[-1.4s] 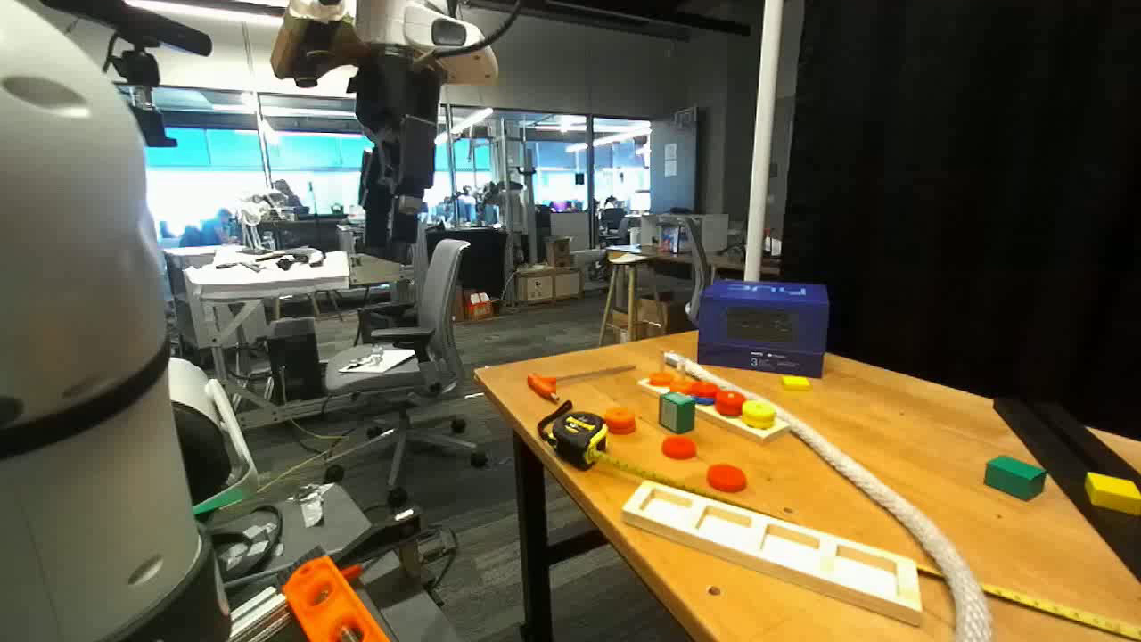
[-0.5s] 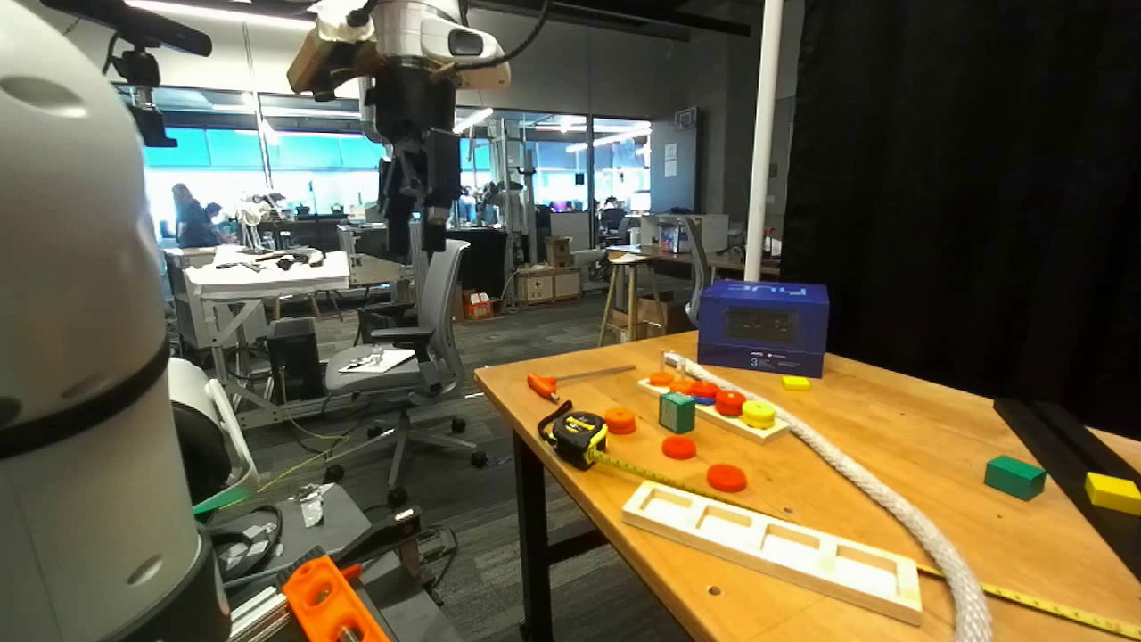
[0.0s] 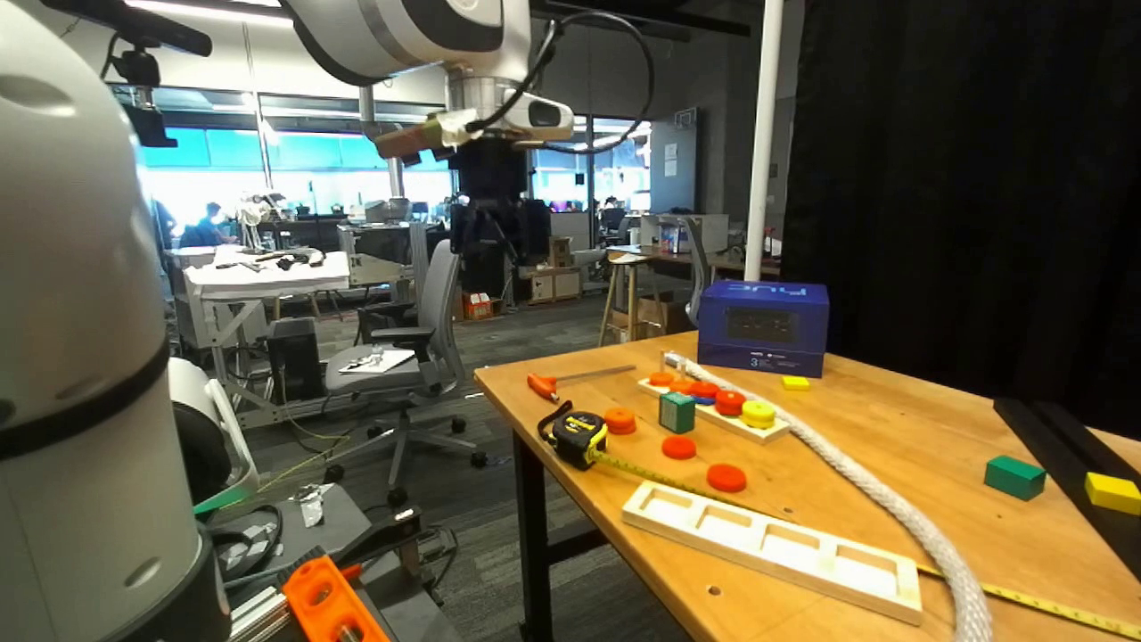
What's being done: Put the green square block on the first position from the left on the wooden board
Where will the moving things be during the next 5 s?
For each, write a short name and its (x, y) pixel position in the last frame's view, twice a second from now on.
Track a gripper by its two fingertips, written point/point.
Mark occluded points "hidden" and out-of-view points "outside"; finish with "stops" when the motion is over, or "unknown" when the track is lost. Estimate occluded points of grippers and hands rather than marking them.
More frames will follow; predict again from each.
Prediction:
gripper: (523, 298)/(478, 291) (605, 334)/(571, 318) (663, 339)/(648, 318) (672, 343)/(682, 321) (651, 363)/(688, 342) (641, 392)/(698, 374) (641, 397)/(699, 380) (651, 403)/(708, 386) (657, 416)/(714, 400) (657, 419)/(708, 405) (671, 421)/(691, 415)

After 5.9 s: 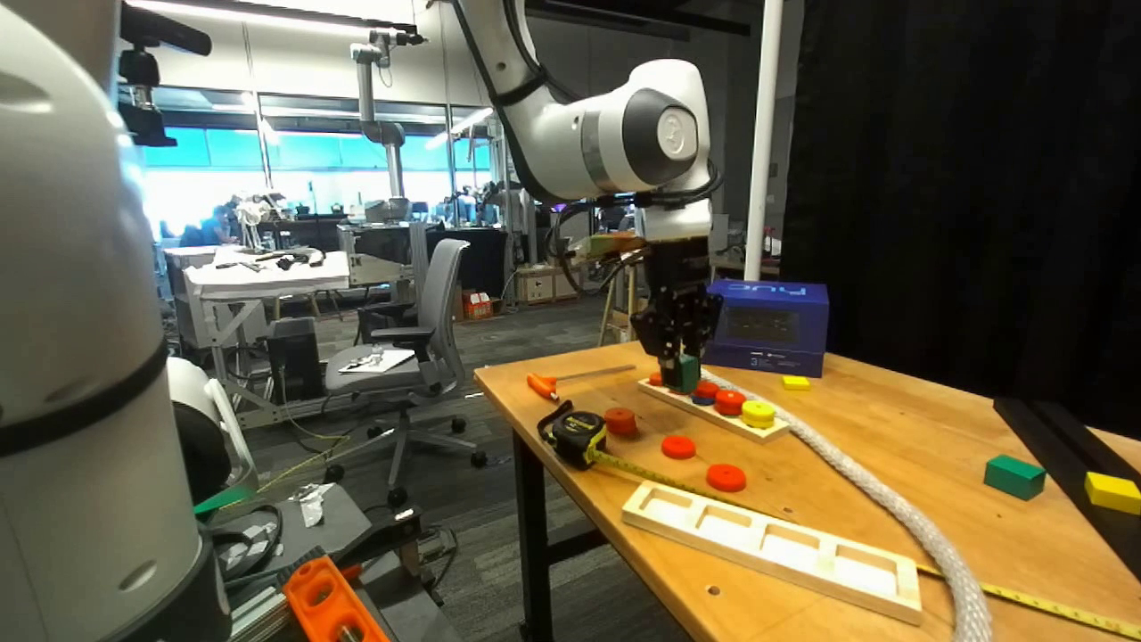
green square block: (683, 373) (709, 340) (710, 348) (695, 374) (685, 400) (673, 429) (662, 457) (660, 472) (664, 479) (668, 486) (679, 486)
gripper: (675, 383)/(692, 376) (713, 351)/(727, 343) (709, 360)/(721, 353) (696, 388)/(709, 380) (688, 418)/(703, 409) (666, 444)/(682, 435) (658, 474)/(675, 465) (650, 488)/(667, 479) (653, 487)/(670, 477) (662, 499)/(677, 489) (674, 509)/(689, 498)

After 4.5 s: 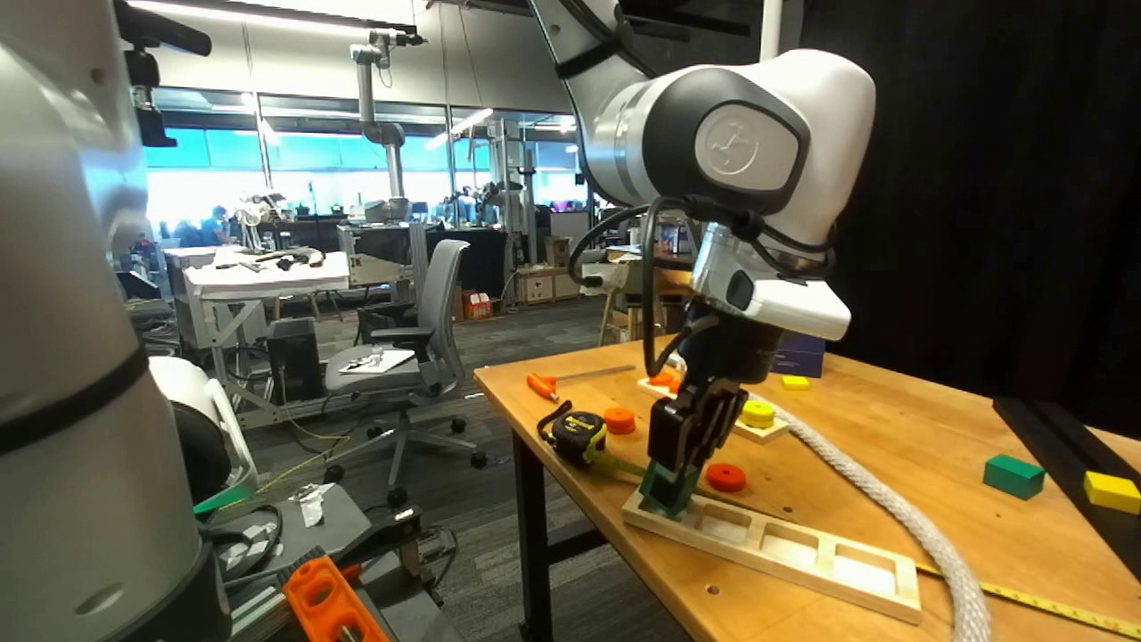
green square block: (669, 487) (680, 486) (692, 485) stops
wooden board with four square slots: (770, 547) (782, 547) (793, 546) stops
gripper: (663, 500)/(678, 490) (674, 509)/(689, 498) (669, 513)/(700, 492) (667, 512)/(711, 483) (697, 486)/(732, 455) (730, 366)/(749, 342) (694, 222)/(695, 220) (633, 67)/(609, 114) outside/(546, 37) (623, 60)/(524, 91) (617, 72)/(527, 103)

